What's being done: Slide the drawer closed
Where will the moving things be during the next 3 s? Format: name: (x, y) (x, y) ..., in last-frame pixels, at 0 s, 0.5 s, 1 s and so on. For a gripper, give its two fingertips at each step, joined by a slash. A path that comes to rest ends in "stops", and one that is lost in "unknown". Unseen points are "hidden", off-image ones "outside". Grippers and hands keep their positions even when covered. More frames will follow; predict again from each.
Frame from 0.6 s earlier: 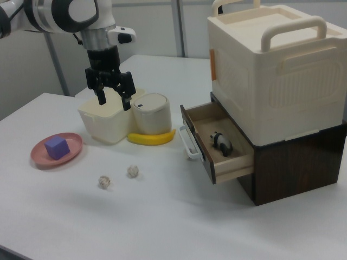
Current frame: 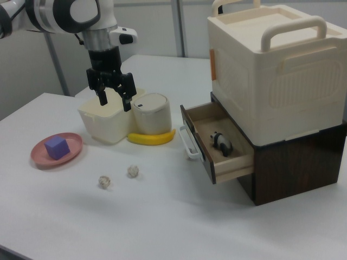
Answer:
wooden drawer with white handle: (218, 142) (218, 142) (218, 142) (236, 139) (255, 136) stops
black robot gripper: (104, 105)/(127, 111) (132, 119)/(146, 128) (161, 134)/(165, 145) (189, 135)/(193, 146) (208, 132)/(214, 143) (149, 116)/(165, 124) (110, 106)/(133, 112)

